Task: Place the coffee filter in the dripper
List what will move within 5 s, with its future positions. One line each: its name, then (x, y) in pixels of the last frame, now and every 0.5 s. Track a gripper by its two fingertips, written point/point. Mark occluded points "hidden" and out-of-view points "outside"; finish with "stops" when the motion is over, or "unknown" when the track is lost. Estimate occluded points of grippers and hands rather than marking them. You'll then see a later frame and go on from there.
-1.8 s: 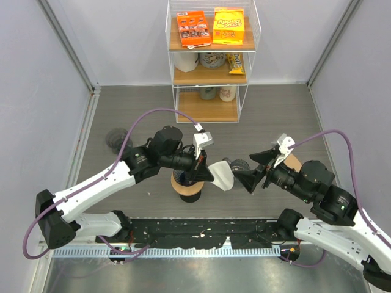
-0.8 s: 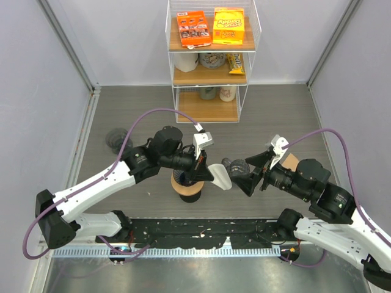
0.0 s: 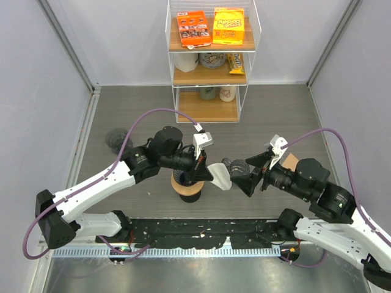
white paper coffee filter: (219, 176) (220, 175) (221, 175) (222, 176) (222, 178) (222, 179) (221, 176) (222, 174) (223, 171) (223, 168) (223, 166)
robot's right gripper: (230, 177)/(244, 160) (231, 174)/(246, 157) (236, 163)/(255, 150) (234, 166)/(253, 152) (235, 176)/(243, 164) (230, 177)/(230, 176) (225, 173)/(225, 172) (222, 166)/(222, 166) (219, 161)/(220, 161) (218, 159)/(219, 159) (231, 163)/(244, 155)

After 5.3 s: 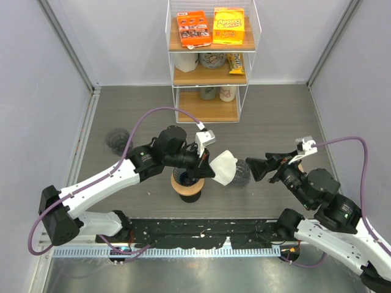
white paper coffee filter: (224, 168) (224, 169) (223, 170) (223, 174) (221, 183) (220, 189) (219, 187) (221, 179) (228, 156) (234, 147) (233, 146)
robot's left gripper: (215, 175)/(215, 175) (215, 176)/(216, 177) (215, 177)/(216, 177) (216, 178)/(216, 178) (214, 186)/(214, 186) (212, 191)/(212, 191) (211, 193)/(211, 193) (209, 181)/(209, 191) (192, 151)/(206, 169) (205, 144)/(223, 160) (211, 146)/(230, 160)
robot's right gripper: (246, 158)/(265, 153) (239, 167)/(258, 160) (237, 169)/(255, 160) (232, 173)/(248, 161) (222, 181)/(235, 166) (215, 188)/(221, 173) (214, 185)/(215, 183) (214, 185)/(214, 184) (224, 157)/(225, 157) (236, 146)/(236, 146) (232, 147)/(232, 147)

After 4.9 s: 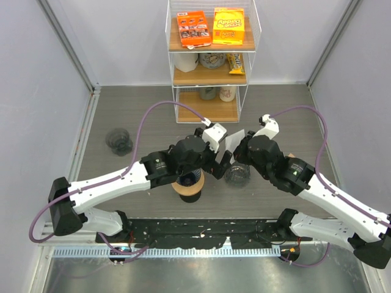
white paper coffee filter: (234, 145) (231, 149) (226, 154) (224, 154) (224, 154) (224, 151) (222, 151) (218, 151) (209, 156) (195, 166) (186, 173)
robot's left gripper: (212, 148)/(230, 163) (203, 144)/(224, 154) (200, 141)/(221, 150) (208, 140)/(223, 146) (214, 143)/(216, 144) (212, 141)/(213, 142) (211, 142)/(211, 142) (209, 142)/(210, 142) (201, 141)/(202, 141) (175, 155)/(176, 155) (180, 167)/(181, 168)
robot's right gripper: (233, 147)/(233, 147) (228, 151)/(229, 151) (227, 153)/(228, 153) (225, 152)/(225, 152) (230, 153)/(230, 153) (232, 154)/(233, 154) (227, 157)/(229, 157) (223, 152)/(242, 150) (246, 150)/(266, 153) (249, 157)/(272, 160) (245, 159)/(267, 160)

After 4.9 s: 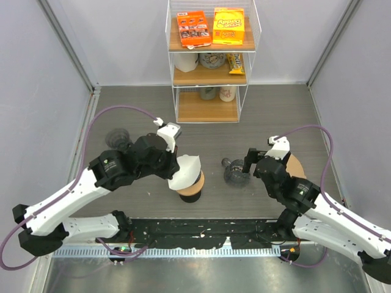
robot's left gripper: (178, 167)/(179, 167) (183, 169)/(183, 169) (182, 171)/(183, 171) (180, 171)/(185, 173) (174, 165)/(189, 170) (164, 156)/(186, 165) (188, 165)/(198, 170) (185, 170)/(188, 172) (187, 174)/(189, 175) (186, 175)/(188, 176) (186, 178)/(188, 179)

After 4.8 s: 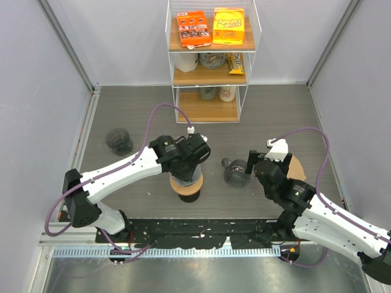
robot's left gripper: (185, 178)/(187, 179) (186, 179)/(188, 179) (185, 181)/(187, 181) (185, 180)/(189, 182) (183, 178)/(191, 181) (181, 176)/(193, 181) (182, 177)/(192, 181) (184, 178)/(190, 181) (184, 177)/(190, 180) (183, 175)/(189, 177) (177, 163)/(189, 167)

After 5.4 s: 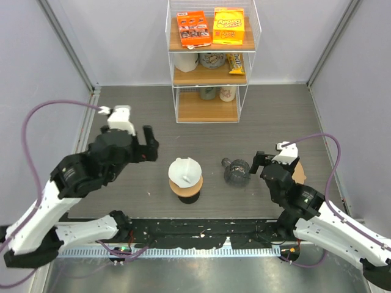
smoky transparent cone dripper: (119, 141) (119, 141) (119, 141) (119, 141) (122, 136) (135, 124) (170, 116) (202, 114) (210, 115) (213, 117) (216, 118)
robot's left gripper: (133, 142)/(160, 143) (118, 153)/(139, 143) (105, 153)/(119, 138) (108, 149)/(115, 139) (111, 138)/(112, 138) (118, 126)/(118, 125) (161, 119)/(161, 118) (192, 115)/(192, 114) (199, 115)/(199, 115) (200, 116)/(200, 116) (196, 121)/(217, 114)
robot's right gripper: (255, 158)/(278, 161) (256, 158)/(279, 161) (254, 159)/(276, 162) (254, 158)/(277, 161) (254, 157)/(277, 161) (249, 154)/(272, 153) (230, 147)/(251, 136) (213, 137)/(234, 125) (213, 132)/(228, 125) (218, 129)/(221, 128) (225, 129)/(229, 128)

